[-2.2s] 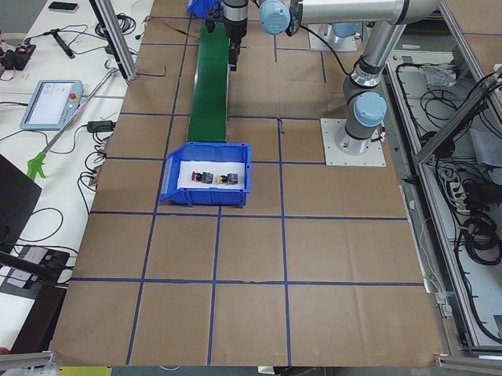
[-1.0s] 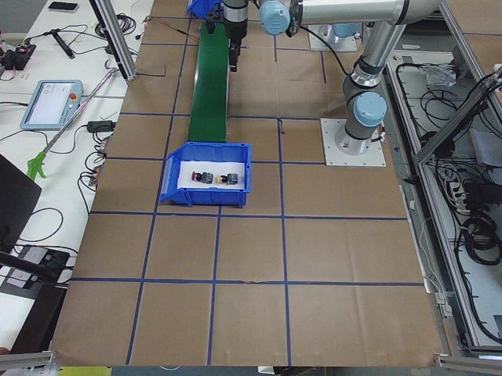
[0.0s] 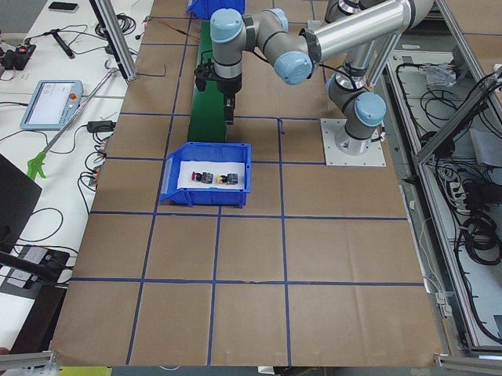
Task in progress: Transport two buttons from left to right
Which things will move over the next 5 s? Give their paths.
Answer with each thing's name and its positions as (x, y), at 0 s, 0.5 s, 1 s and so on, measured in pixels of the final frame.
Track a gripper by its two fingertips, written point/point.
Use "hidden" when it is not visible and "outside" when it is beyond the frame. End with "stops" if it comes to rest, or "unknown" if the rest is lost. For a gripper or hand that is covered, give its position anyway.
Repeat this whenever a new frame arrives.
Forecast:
yellow push button: (227, 179) (227, 179) (227, 179) (227, 179) (227, 179) (227, 179) (226, 178) (225, 176) (223, 171) (218, 149) (213, 128)
robot's left gripper: (230, 123)/(231, 104) (228, 155)/(230, 134) (228, 170)/(229, 150) (232, 182)/(232, 163) (231, 185)/(232, 165) (229, 185)/(230, 166) (229, 186)/(231, 168) (229, 183)/(229, 174) (225, 179)/(225, 170) (225, 162)/(225, 152) (218, 138)/(218, 129)

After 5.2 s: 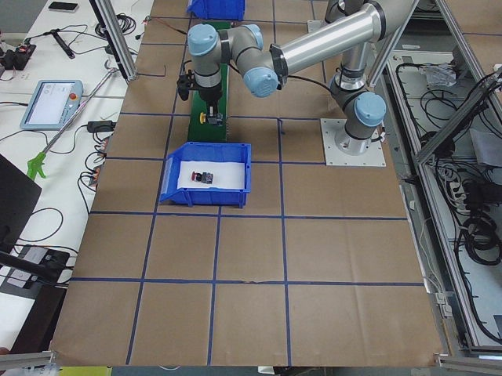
yellow push button: (211, 118) (210, 110) (209, 108) (208, 112) (208, 112) (208, 108) (209, 105) hidden hidden hidden (210, 92)
robot's left gripper: (215, 123)/(215, 115) (213, 108)/(213, 101) (213, 116)/(212, 109) (211, 120)/(211, 112) (208, 116)/(208, 100) (214, 98)/(213, 82) (212, 103)/(212, 86) (209, 130)/(210, 111) (211, 159)/(214, 138) (206, 172)/(208, 152) (206, 180)/(208, 161)

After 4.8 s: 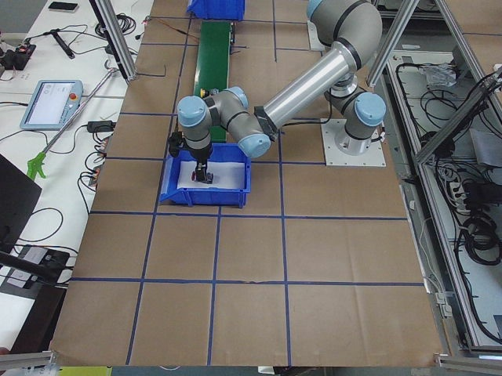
yellow push button: (209, 93) (210, 90) (210, 86) (210, 83) (211, 80) (211, 77) hidden hidden hidden hidden hidden
red push button: (202, 178) (202, 178) (202, 178) (202, 177) (201, 176) (199, 176) (201, 161) (204, 143) (206, 128) (207, 123) (207, 119)
robot's left gripper: (204, 178)/(207, 158) (207, 183)/(210, 164) (207, 186)/(210, 167) (204, 184)/(207, 165) (204, 183)/(207, 168) (204, 180)/(205, 172) (202, 168)/(203, 160) (211, 149)/(213, 141) (210, 129)/(211, 121) (211, 107)/(212, 100) (213, 111)/(213, 104)

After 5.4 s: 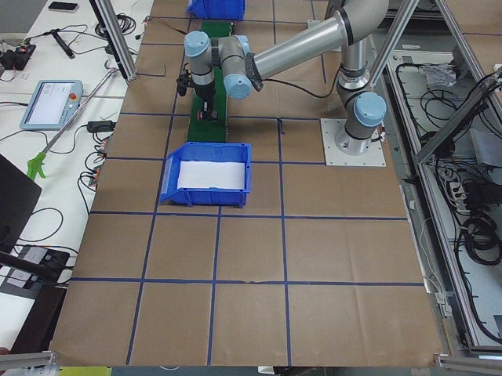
red push button: (207, 115) (207, 118) (207, 121) (208, 119) (208, 115) (208, 111) (208, 107) (209, 102) (209, 99) (209, 95) (210, 91)
robot's left gripper: (211, 119)/(212, 112) (211, 125)/(212, 119) (208, 125)/(210, 115) (213, 112)/(215, 96) (239, 89)/(239, 73) (244, 79)/(244, 63) (238, 75)/(238, 59) stops
robot's right gripper: outside (237, 4)/outside (224, 11)/(224, 1) (219, 21)/(220, 11) (212, 27)/(214, 17) (216, 37)/(218, 27) (215, 45)/(217, 35) (216, 42)/(217, 37) (215, 15)/(216, 10) outside outside

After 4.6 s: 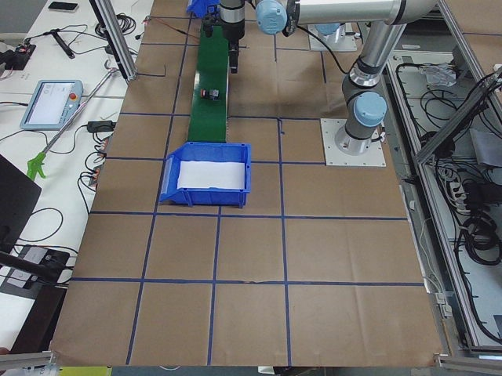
red push button: (209, 94) (210, 90) (210, 87) (210, 83) (210, 80) (210, 77) (211, 74) (211, 71) (212, 67) (212, 64) (212, 61)
robot's right gripper: outside outside outside (233, 2)/outside (234, 4)/(233, 0) (234, 3)/outside outside outside outside outside outside

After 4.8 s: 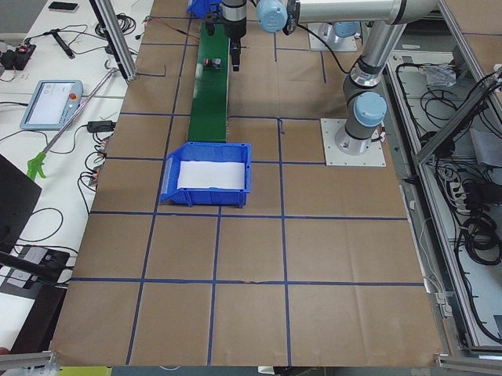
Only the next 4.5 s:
red push button: (212, 63) (212, 60) (213, 56) (213, 54) (213, 51) (213, 48) (213, 45) (213, 42) hidden hidden
robot's right gripper: outside outside (236, 8)/outside (231, 13)/(232, 1) (224, 21)/(225, 11) (218, 32)/(220, 22) (216, 40)/(219, 31) (217, 45)/(219, 36) (219, 46)/(220, 39) (214, 33)/(215, 28)

